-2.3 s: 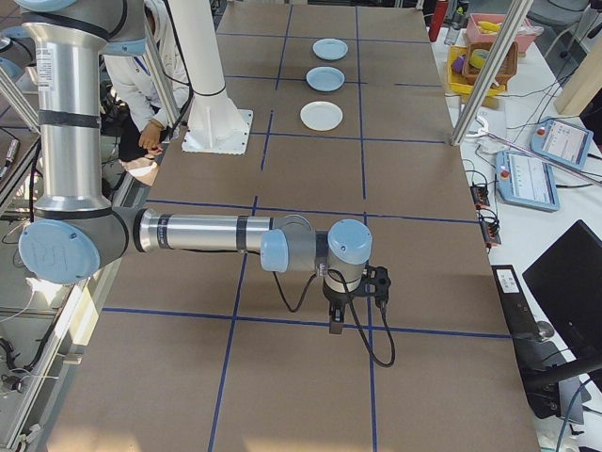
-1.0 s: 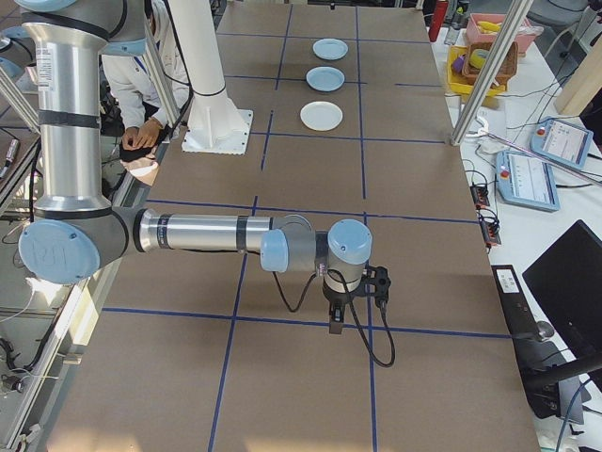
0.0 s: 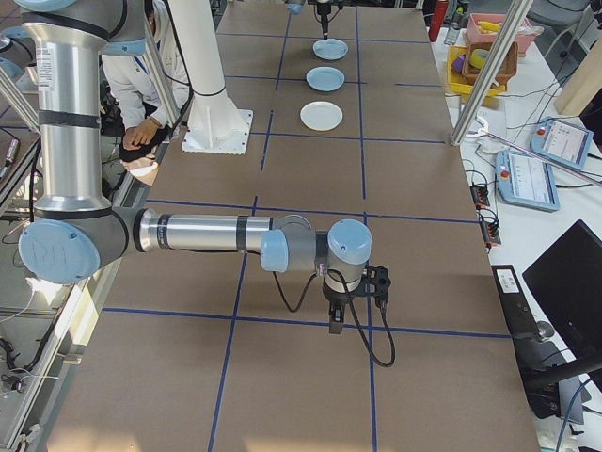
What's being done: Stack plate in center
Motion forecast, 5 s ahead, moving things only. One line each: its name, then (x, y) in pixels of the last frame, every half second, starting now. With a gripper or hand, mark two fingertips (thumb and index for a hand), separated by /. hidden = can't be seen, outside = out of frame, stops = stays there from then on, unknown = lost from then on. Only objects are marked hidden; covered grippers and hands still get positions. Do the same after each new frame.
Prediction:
light blue plate: (330, 49) (330, 49) (330, 49) (328, 51) (329, 54) (330, 57) (329, 64) (327, 72) (325, 77) stops
left gripper: (325, 40)/(325, 36) (326, 42)/(326, 39) (326, 43)/(326, 40) (325, 44)/(325, 41) (325, 47)/(325, 44) (325, 49)/(325, 47) (325, 55)/(325, 52) (326, 62)/(326, 58) (326, 71)/(326, 67) (324, 84)/(324, 81) (322, 97)/(322, 94)
hand on the left: (136, 142)/(134, 149) (136, 142)/(134, 148) (136, 142)/(134, 148) (136, 142)/(133, 148) (136, 142)/(133, 148) (136, 142)/(133, 148) (134, 137)/(132, 144) (131, 132)/(132, 139) (130, 123)/(131, 132) (131, 110)/(128, 120) (131, 97)/(126, 108)
hand on the right: (134, 137)/(133, 144) (134, 137)/(131, 143) (134, 137)/(131, 143) (134, 137)/(131, 143) (134, 137)/(131, 143) (134, 137)/(131, 143) (131, 131)/(128, 138) (127, 124)/(125, 131) (125, 114)/(122, 122) (123, 101)/(120, 108) (122, 88)/(117, 95)

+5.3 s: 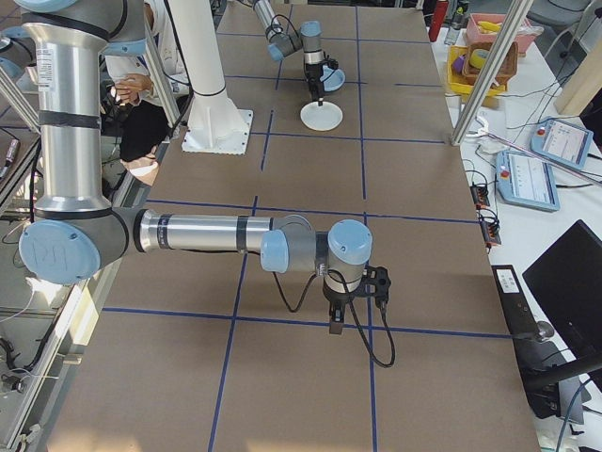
white plate: (322, 116) (320, 116) (320, 108) (324, 85) (324, 71) (323, 71) (325, 75) stops
left gripper: (321, 105)/(321, 102) (316, 106)/(316, 103) (315, 98)/(315, 95) (321, 75)/(321, 72) (322, 62)/(322, 59) (321, 60)/(321, 57) (323, 61)/(323, 57) (328, 50)/(328, 46) (334, 28)/(334, 25) (339, 11)/(339, 8) outside
hand on the left: (132, 89)/(124, 101) (133, 94)/(127, 103) (135, 105)/(130, 113) (135, 128)/(132, 136) (136, 140)/(133, 148) stops
hand on the right: (121, 80)/(116, 87) (122, 84)/(116, 90) (125, 94)/(120, 100) (131, 117)/(129, 123) (135, 129)/(136, 135) (137, 129)/(138, 136) (137, 132)/(137, 139) stops

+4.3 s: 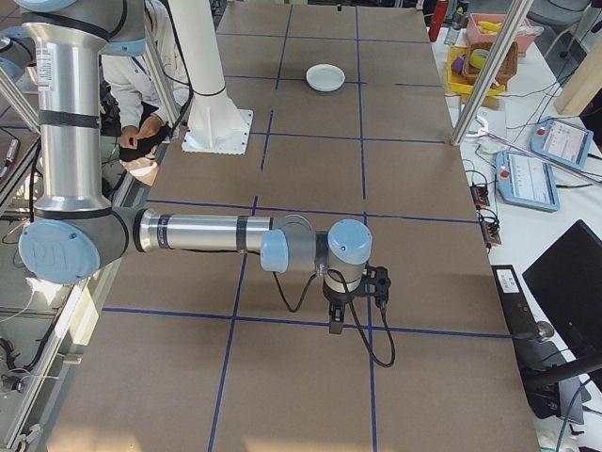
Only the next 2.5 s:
hand on the left: (136, 140)/(134, 148) (136, 140)/(134, 147) (137, 140)/(135, 146) (140, 139)/(139, 146) (150, 137)/(151, 145) (160, 135)/(163, 144)

